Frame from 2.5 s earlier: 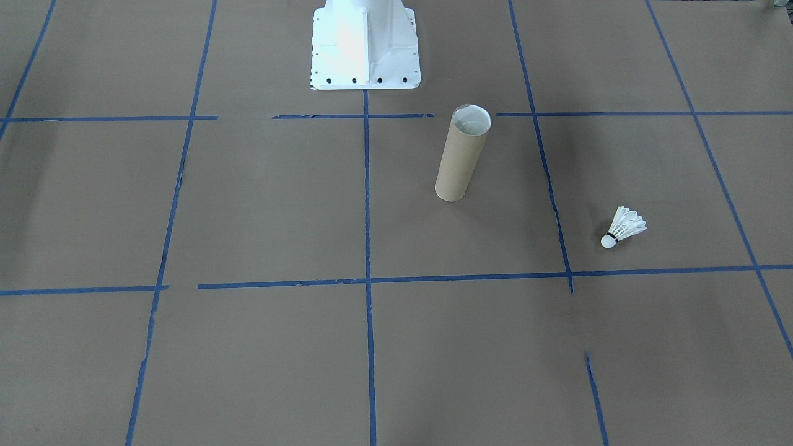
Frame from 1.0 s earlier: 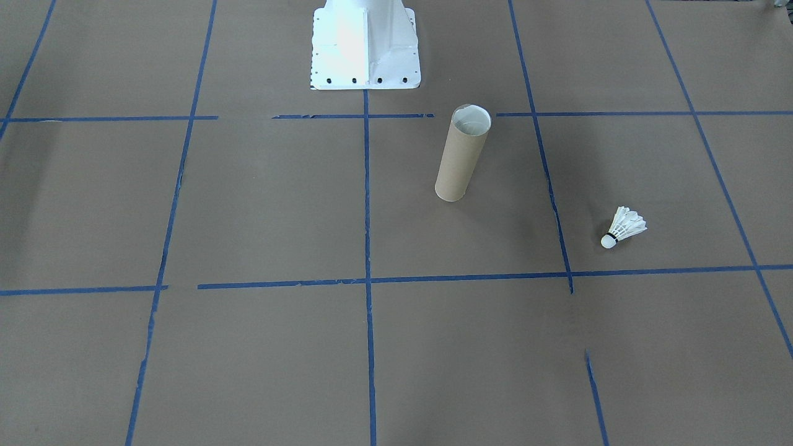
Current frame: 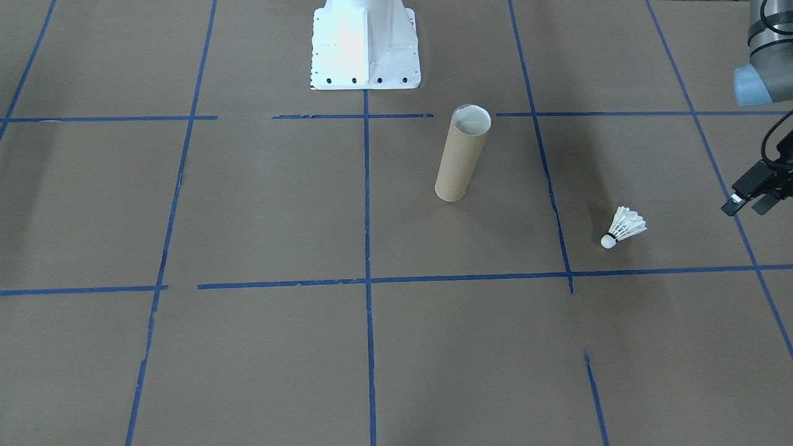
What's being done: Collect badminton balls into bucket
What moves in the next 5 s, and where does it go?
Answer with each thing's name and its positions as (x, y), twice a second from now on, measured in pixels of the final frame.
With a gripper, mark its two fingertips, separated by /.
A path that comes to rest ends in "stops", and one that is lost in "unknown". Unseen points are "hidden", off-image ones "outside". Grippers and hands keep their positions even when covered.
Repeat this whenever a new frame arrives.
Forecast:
white feather shuttlecock: (624, 227) (624, 227) (624, 227) (624, 227) (620, 226) (614, 217) (609, 194) (604, 158) (600, 121) (565, 101) (512, 91)
black robot gripper: (727, 211)/(758, 211) (687, 216)/(709, 218) (647, 222)/(659, 225) (623, 225)/(629, 229) (620, 222)/(627, 226) (614, 214)/(620, 218) (606, 191)/(612, 195) (596, 154)/(603, 158) (586, 117)/(593, 120) (549, 99)/(556, 101) (495, 92)/(502, 93)

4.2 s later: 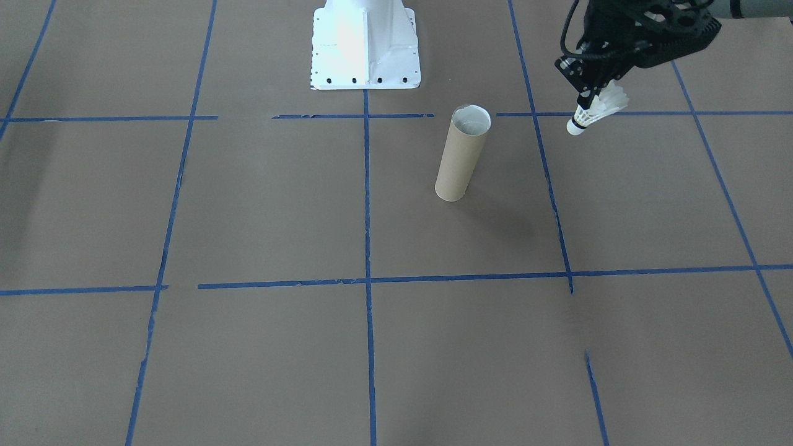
white feather shuttlecock: (598, 108) (545, 98) (492, 87) (478, 87) (482, 91) (485, 95) (480, 105) (475, 115) (471, 123) stops
black robot gripper: (582, 103)/(590, 107) (529, 96)/(536, 98) (475, 90)/(483, 89) (461, 91)/(468, 89) (464, 94)/(472, 92) (469, 99)/(478, 97) (484, 117)/(513, 109) (500, 135)/(549, 122) (513, 149)/(577, 133) outside outside

